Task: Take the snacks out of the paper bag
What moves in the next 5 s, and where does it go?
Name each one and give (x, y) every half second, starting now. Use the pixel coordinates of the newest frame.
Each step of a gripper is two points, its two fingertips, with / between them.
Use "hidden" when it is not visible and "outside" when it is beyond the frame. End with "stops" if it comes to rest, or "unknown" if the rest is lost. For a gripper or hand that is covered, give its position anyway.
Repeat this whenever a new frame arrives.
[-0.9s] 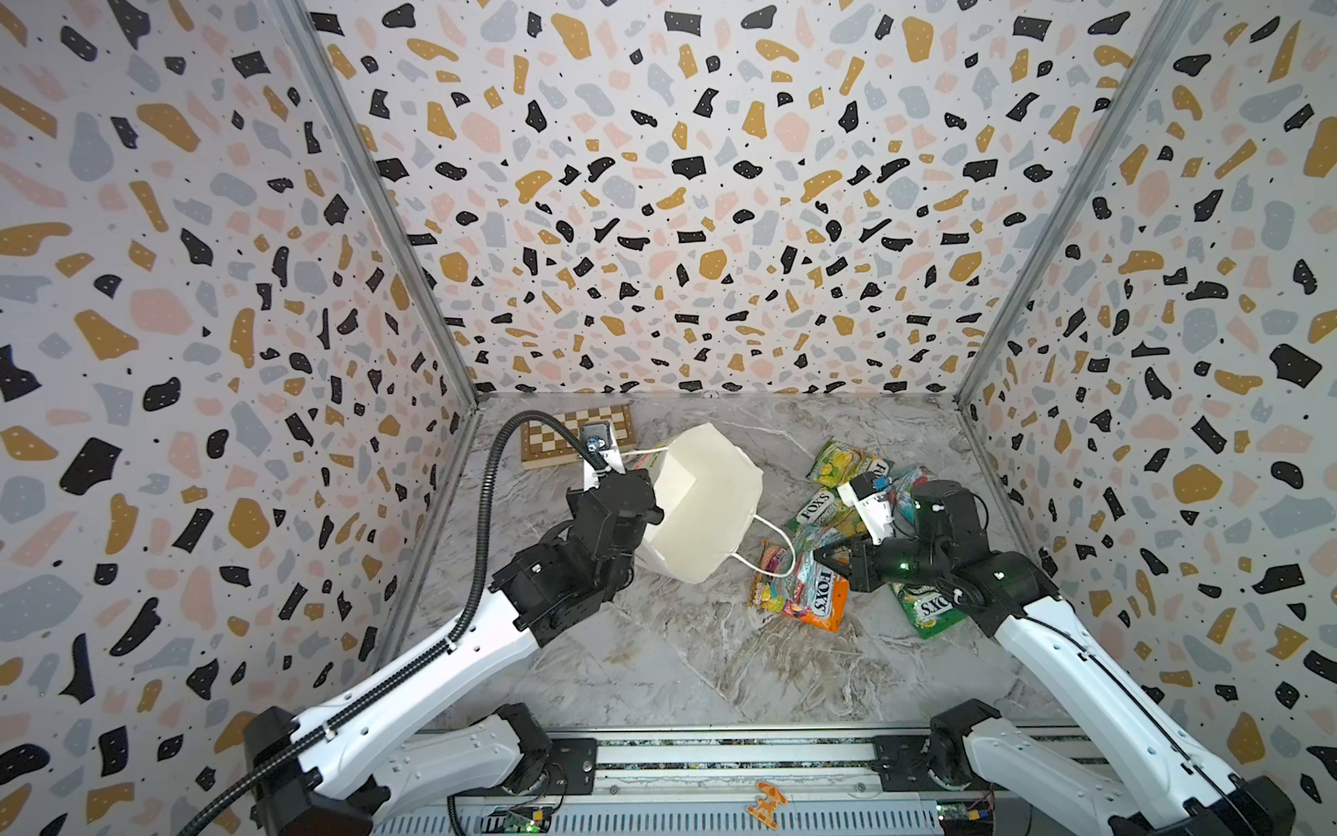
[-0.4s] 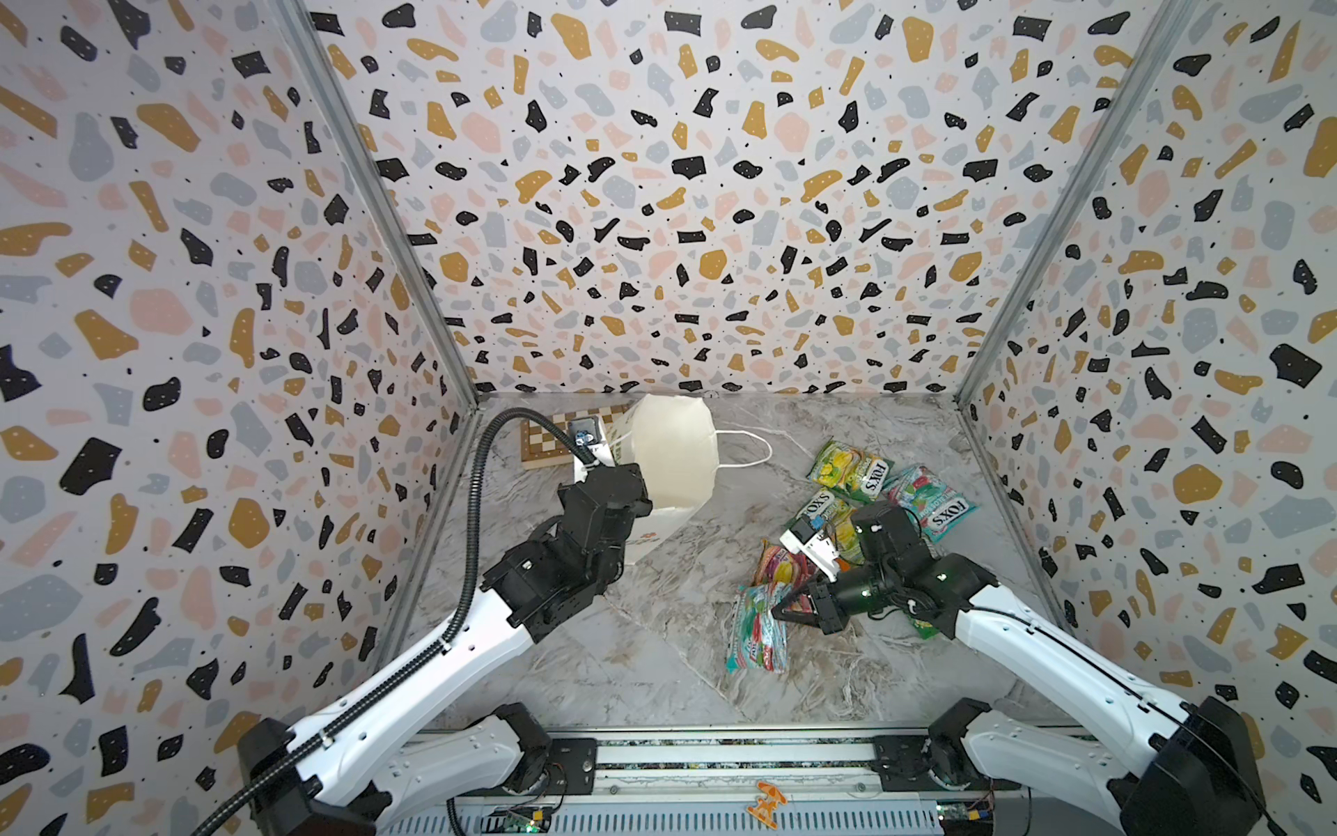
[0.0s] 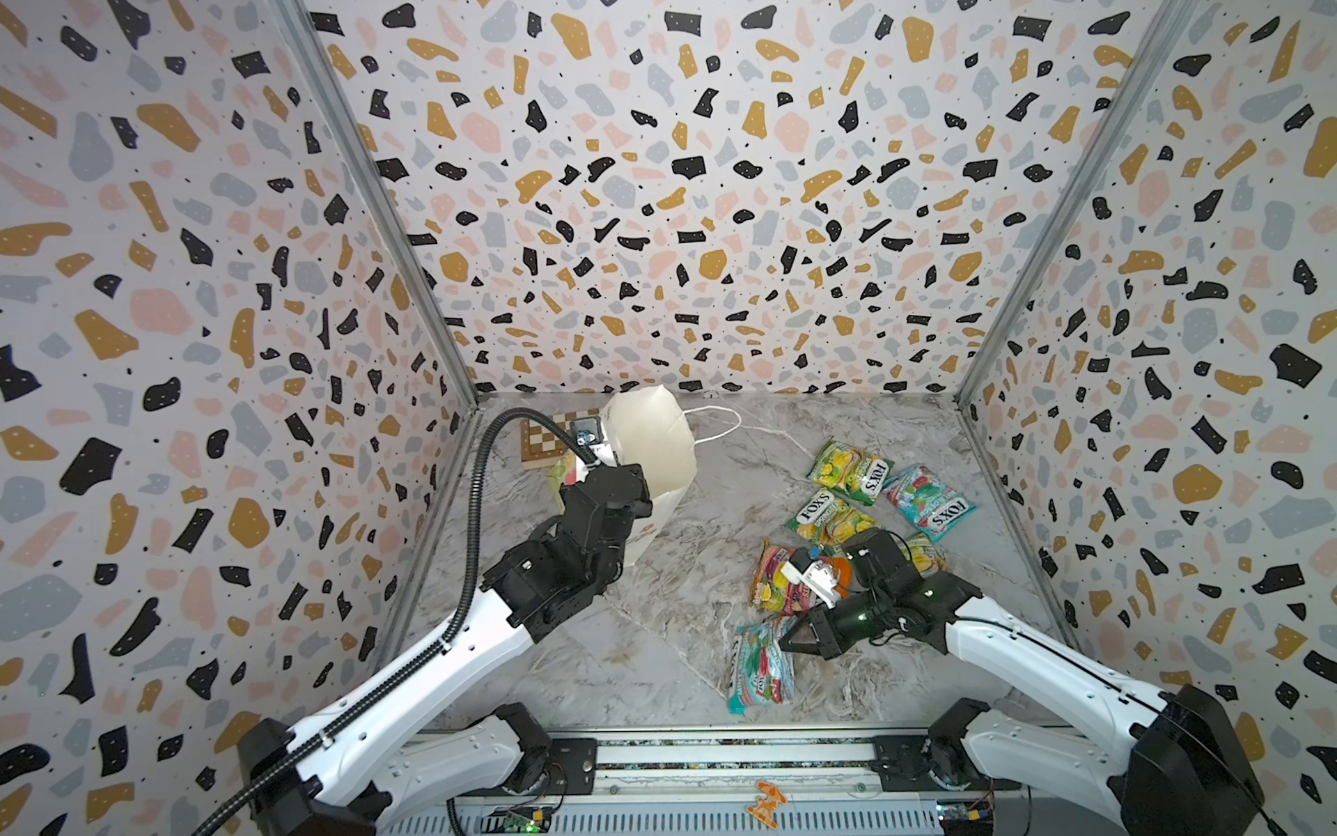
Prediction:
white paper bag: (631, 468) (650, 470) (689, 493) (716, 512) (744, 501) (737, 498) (725, 497) stops
left gripper: (602, 449)/(610, 449) (612, 447)/(621, 447) (646, 439)/(654, 443) (686, 431)/(694, 436) (695, 420)/(701, 426) (676, 426)/(685, 431) (649, 434)/(661, 438) (553, 430)/(581, 430) (513, 479)/(548, 478) (497, 492)/(531, 492) (500, 502)/(540, 502)
right gripper: (779, 646)/(783, 637) (790, 644)/(800, 625) (810, 614)/(817, 596) (840, 584)/(849, 567) (840, 579)/(850, 563) (838, 570)/(850, 554) (837, 558)/(852, 544) (858, 525)/(882, 517) (886, 508)/(921, 504) (894, 508)/(943, 512) (896, 510)/(955, 517)

